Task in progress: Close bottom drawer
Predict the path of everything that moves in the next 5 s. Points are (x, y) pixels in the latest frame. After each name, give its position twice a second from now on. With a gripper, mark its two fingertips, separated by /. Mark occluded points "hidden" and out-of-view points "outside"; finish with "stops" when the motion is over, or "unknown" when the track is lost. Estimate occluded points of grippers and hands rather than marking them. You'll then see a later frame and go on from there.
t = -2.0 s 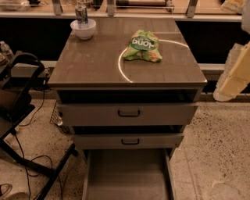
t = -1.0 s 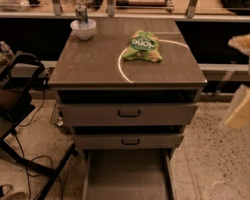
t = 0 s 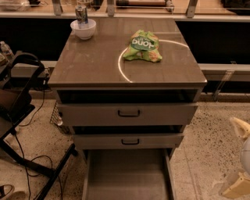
robot gripper with yellow fingers: (231, 119)/(221, 193) (229, 132)/(219, 198) (225, 161)/(217, 198) (218, 179)/(211, 198) (211, 189)/(205, 198) (207, 189)/(200, 198) (196, 195)/(191, 198) outside outside outside outside

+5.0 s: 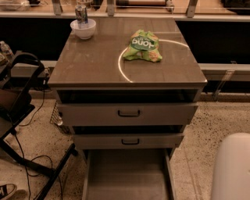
grey drawer with black handle: (129, 178) (129, 178) (129, 178) (129, 178) (129, 178) (129, 178) (129, 178) (129, 178) (129, 178) (128, 176) (128, 173)

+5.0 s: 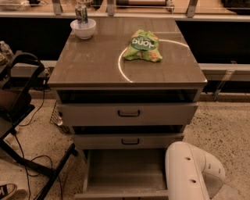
grey drawer with black handle: (128, 173) (128, 170) (128, 170) (128, 170) (128, 168) (128, 166) (128, 160) (128, 159) (128, 158) stops
robot gripper with yellow fingers: outside (141, 198)/(141, 198) outside outside (136, 195)/(137, 198) (133, 190)/(135, 197) (130, 181)/(133, 189) (128, 176)/(131, 184) (126, 170)/(129, 178) (125, 165)/(127, 174) (125, 164)/(127, 173)

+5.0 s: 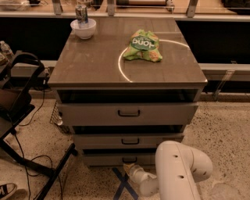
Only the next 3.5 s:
robot gripper with yellow fingers: (125, 164)/(127, 173) (125, 164)/(128, 173) (125, 164)/(128, 173) (127, 166)/(130, 174) (136, 171)/(139, 179) (148, 175)/(152, 184) (164, 178)/(167, 189) (177, 175)/(179, 190)

